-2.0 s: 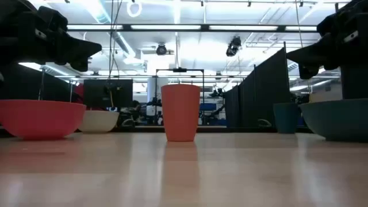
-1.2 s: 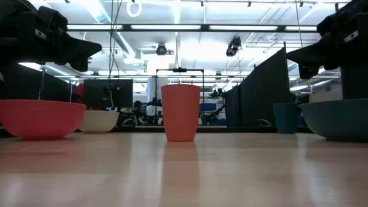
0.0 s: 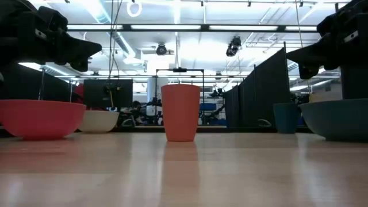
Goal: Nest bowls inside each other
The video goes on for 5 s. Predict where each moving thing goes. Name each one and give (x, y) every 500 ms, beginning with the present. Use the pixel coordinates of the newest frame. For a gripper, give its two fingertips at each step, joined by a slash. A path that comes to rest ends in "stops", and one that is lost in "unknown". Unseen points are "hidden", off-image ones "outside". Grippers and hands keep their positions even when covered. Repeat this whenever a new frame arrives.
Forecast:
robot's left gripper: (100, 48)/(100, 47) (100, 48)/(100, 47) (100, 48)/(100, 47) (100, 48)/(100, 47) (100, 45)/(100, 45) (101, 59)/(101, 59) (100, 54)/(100, 54) (96, 41)/(95, 39) (94, 57)/(93, 52) (80, 64)/(77, 55) (27, 78)/(19, 68)
robot's right gripper: (286, 58)/(286, 58) (286, 58)/(286, 58) (286, 58)/(286, 58) (286, 58)/(286, 58) (286, 57)/(286, 57) (284, 42)/(284, 42) (290, 11)/(290, 11) (265, 3)/(265, 3) (238, 15)/(238, 15) (238, 11)/(238, 11) (238, 9)/(238, 9)

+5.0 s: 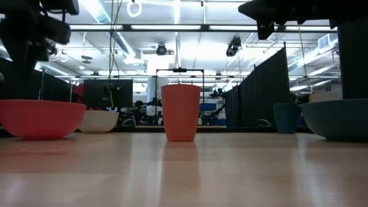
red bowl: (41, 120) (41, 120) (41, 120) (33, 119) (36, 102) (44, 46) hidden hidden hidden hidden hidden
robot's left gripper: (27, 78)/(19, 68) (33, 92)/(22, 80) (33, 115)/(17, 111) (18, 119)/(13, 118) (23, 103)/(23, 103) outside outside outside outside outside outside
robot's right gripper: (238, 9)/(238, 9) (238, 9)/(238, 9) (238, 9)/(238, 9) (238, 10)/(238, 10) (238, 11)/(238, 11) (233, 24)/(233, 24) (231, 15)/(231, 15) stops

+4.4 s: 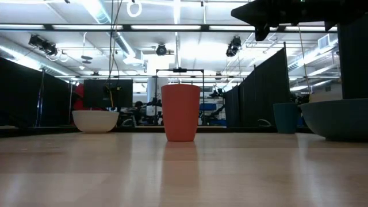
red bowl: hidden hidden hidden hidden hidden (82, 82) (87, 100) (92, 113) (102, 112) (113, 115) (114, 117)
orange bowl: hidden hidden hidden hidden hidden (81, 87) (86, 105) (92, 117) (101, 117) (112, 120) (114, 121)
robot's left gripper: outside outside outside outside (14, 76)/(14, 76) (64, 77)/(64, 77) (71, 98)/(71, 98) (79, 119)/(79, 119) (91, 115)/(91, 115) (108, 114)/(106, 114) (118, 92)/(110, 88)
robot's right gripper: (231, 13)/(231, 13) (231, 13)/(231, 13) (231, 14)/(231, 14) (231, 14)/(231, 14) (231, 16)/(231, 16) (232, 22)/(232, 22) (232, 18)/(232, 18) stops

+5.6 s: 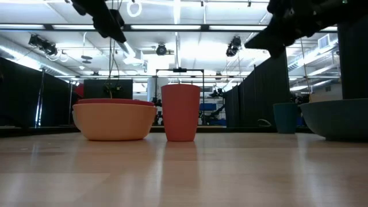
dark teal bowl: (344, 120) (344, 120) (344, 120) (344, 120) (344, 120) (326, 120) (285, 76) (238, 16) hidden hidden hidden
robot's left gripper: (124, 41)/(115, 28) (123, 39)/(114, 25) (123, 39)/(115, 26) (123, 39)/(115, 26) (123, 39)/(115, 26) (123, 39)/(115, 27) (124, 39)/(118, 29) (128, 34)/(120, 24) (131, 3)/outside outside outside
robot's right gripper: (246, 47)/(246, 47) (273, 78)/(273, 83) (292, 88)/(294, 95) (306, 85)/(308, 90) (315, 109)/(318, 113) (311, 119)/(311, 119) (279, 85)/(279, 85) outside outside outside outside

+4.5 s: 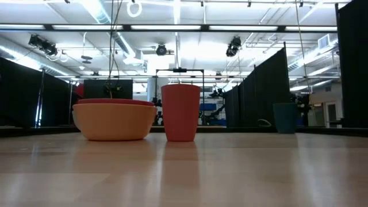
dark teal bowl: hidden hidden hidden hidden (149, 3) (159, 18) (123, 55) (120, 58) (116, 64) (117, 80) (118, 98)
robot's left gripper: outside outside outside outside outside (127, 6)/(127, 6) (121, 39)/(121, 39) (115, 48)/(114, 47) (113, 56)/(113, 56) (114, 79)/(114, 79) (115, 92)/(114, 92)

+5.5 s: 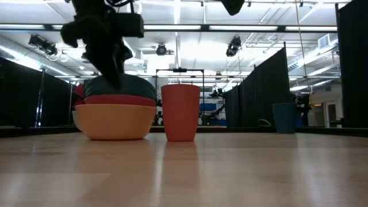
dark teal bowl: (120, 98) (120, 100) (120, 100) (120, 100) (121, 102) (122, 106) stops
cream bowl: (95, 121) (95, 121) (95, 121) (95, 121) (95, 121) (95, 121) (95, 121) (95, 121) (94, 121) (87, 114) (90, 93)
robot's left gripper: (123, 88)/(119, 88) (119, 77)/(114, 78) (115, 72)/(113, 73) (107, 98)/(105, 96) (111, 102)/(109, 99) (116, 91)/(116, 90) (104, 89)/(104, 91) (97, 97)/(100, 100) (97, 113)/(101, 117) (95, 110)/(96, 111) (100, 81)/(100, 81)
robot's right gripper: outside outside/(204, 1) outside/(206, 3) outside/(208, 12) (211, 5)/(208, 18) (211, 4)/(208, 17) (211, 3)/(207, 17) (211, 3)/(207, 17) (210, 3)/(207, 17) (210, 5)/(208, 16) (208, 11)/(207, 21)

